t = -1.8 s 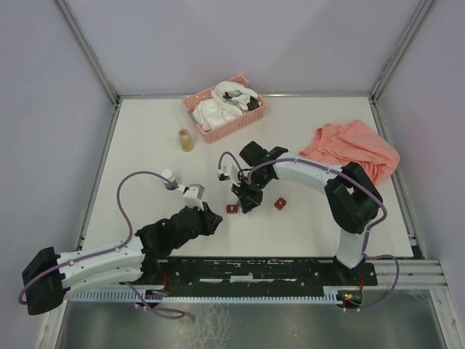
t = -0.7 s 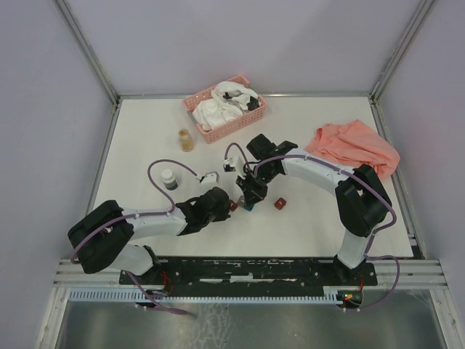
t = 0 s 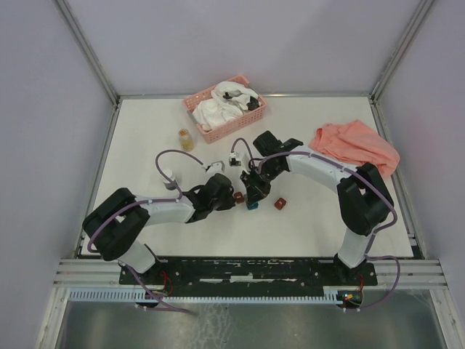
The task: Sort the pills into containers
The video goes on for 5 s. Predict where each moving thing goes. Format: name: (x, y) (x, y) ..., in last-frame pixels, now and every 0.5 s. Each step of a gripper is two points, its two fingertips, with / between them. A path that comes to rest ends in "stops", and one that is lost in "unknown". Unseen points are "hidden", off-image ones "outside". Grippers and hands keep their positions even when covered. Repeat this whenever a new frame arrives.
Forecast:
red pill box with hinged lid: (238, 197) (238, 197) (238, 197) hidden hidden hidden hidden (251, 189) stops
robot's left gripper: (233, 199)/(233, 199) (221, 189)/(232, 189) (196, 191)/(215, 196) (190, 192)/(210, 195) (188, 193)/(208, 196) (188, 193)/(208, 196) (197, 189)/(212, 197) (222, 193)/(236, 214) (234, 188)/(252, 209) (241, 182)/(256, 196) (243, 181)/(255, 190)
robot's right gripper: (248, 204)/(249, 203) (250, 209)/(251, 196) (248, 214)/(239, 192) (242, 207)/(236, 188) (240, 205)/(236, 190) (239, 203)/(236, 193) (237, 191)/(238, 181) (247, 189)/(250, 184) stops

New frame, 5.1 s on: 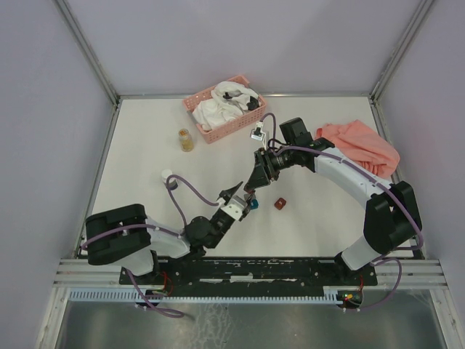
red pill box with hinged lid: (249, 190) (247, 190) (243, 192) (240, 191) (239, 194) (238, 194) (237, 194) (237, 194) (244, 196) (254, 199) (256, 201)
robot's left gripper: (244, 182)/(255, 190) (246, 185)/(252, 188) (242, 190)/(247, 194) (235, 192)/(240, 197) (235, 195)/(240, 201) (233, 195)/(238, 200) (232, 195)/(236, 200) (232, 195)/(237, 200) (222, 190)/(240, 212) (225, 196)/(242, 208) (235, 197)/(246, 202)
robot's right gripper: (246, 188)/(249, 184) (245, 187)/(248, 184) (244, 189)/(246, 187) (251, 187)/(253, 184) (246, 185)/(247, 184) (245, 183)/(245, 183) (243, 184)/(244, 184) (242, 186)/(242, 186) (245, 187)/(245, 187) (258, 189)/(258, 189) (260, 192)/(260, 192)

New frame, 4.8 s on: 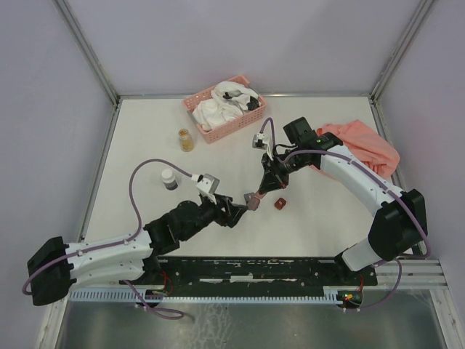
red pill box with hinged lid: (255, 201) (256, 201) (257, 201) (258, 201) (259, 201) (259, 199) (260, 198) (262, 204) (266, 214) (267, 219) (265, 220)
robot's left gripper: (233, 198)/(247, 205) (238, 198)/(248, 204) (242, 204)/(251, 209) (243, 205)/(250, 209) (243, 201)/(252, 209) (246, 203)/(253, 207) (248, 198)/(254, 200) (238, 204)/(247, 210) (230, 202)/(240, 209) stops
robot's right gripper: (259, 191)/(259, 191) (261, 191)/(261, 191) (261, 191)/(261, 191) (261, 191)/(261, 191) (261, 192)/(261, 192) (261, 192)/(261, 192) (260, 194)/(260, 194) (263, 194)/(263, 194) (266, 207)/(266, 207) (266, 211)/(266, 211) (263, 213)/(263, 210)

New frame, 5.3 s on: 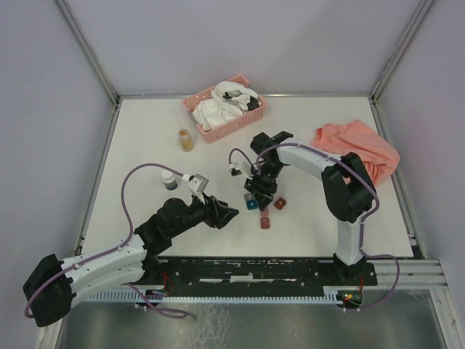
clear bottle of yellow pills: (186, 140) (186, 140) (186, 140) (186, 140) (186, 140) (186, 140) (186, 140) (192, 151) (199, 161) (207, 173) (230, 186)
robot's left gripper: (228, 204)/(238, 210) (228, 194)/(241, 202) (214, 176)/(231, 180) (193, 157)/(212, 155) (177, 146)/(197, 142) (175, 131)/(194, 127) (177, 133)/(190, 131) (179, 134)/(190, 132) (182, 140)/(191, 138) (195, 167)/(204, 166) (225, 185)/(231, 186)
robot's right gripper: (261, 210)/(262, 204) (260, 200)/(262, 189) (260, 197)/(260, 186) (260, 200)/(259, 188) (259, 199)/(259, 187) (260, 199)/(259, 187) (260, 199)/(259, 187) (260, 199)/(259, 187) (260, 199)/(259, 187) (258, 200)/(256, 188) (251, 203)/(250, 181)

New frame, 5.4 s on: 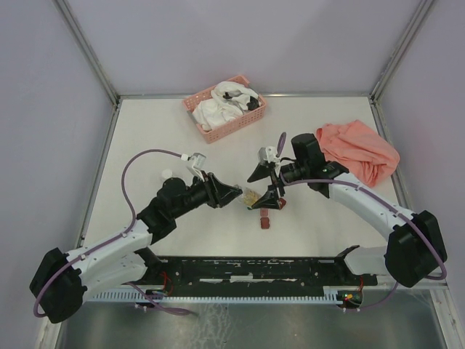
clear bottle of yellow pills: (248, 196) (246, 192) (245, 190) (245, 189) (245, 189) (245, 193) (252, 199) (255, 202) stops
robot's left gripper: (235, 188)/(241, 190) (234, 185)/(240, 186) (234, 184)/(239, 184) (234, 183)/(239, 184) (234, 183)/(239, 183) (222, 181)/(231, 186) (225, 186)/(236, 209) (239, 192)/(244, 219) (245, 192)/(249, 211) stops
robot's right gripper: (252, 206)/(248, 182) (245, 210)/(243, 186) (243, 206)/(242, 185) (241, 203)/(240, 186) (241, 201)/(241, 188) (244, 205)/(242, 192) (254, 212)/(250, 198) (258, 214)/(253, 200) stops

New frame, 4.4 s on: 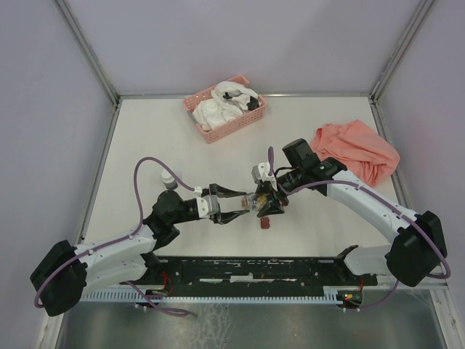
robot's left gripper: (247, 194)/(249, 209) (248, 196)/(250, 208) (248, 196)/(250, 208) (246, 194)/(249, 203) (241, 193)/(246, 194) (227, 193)/(237, 207) (235, 193)/(243, 221) (244, 192)/(249, 222) (248, 190)/(253, 216) (251, 192)/(254, 210) (252, 195)/(254, 207)
robot's right gripper: (257, 214)/(253, 200) (258, 214)/(254, 199) (257, 213)/(253, 199) (257, 212)/(254, 198) (254, 205)/(252, 192) (255, 203)/(253, 189) (259, 210)/(255, 196) stops

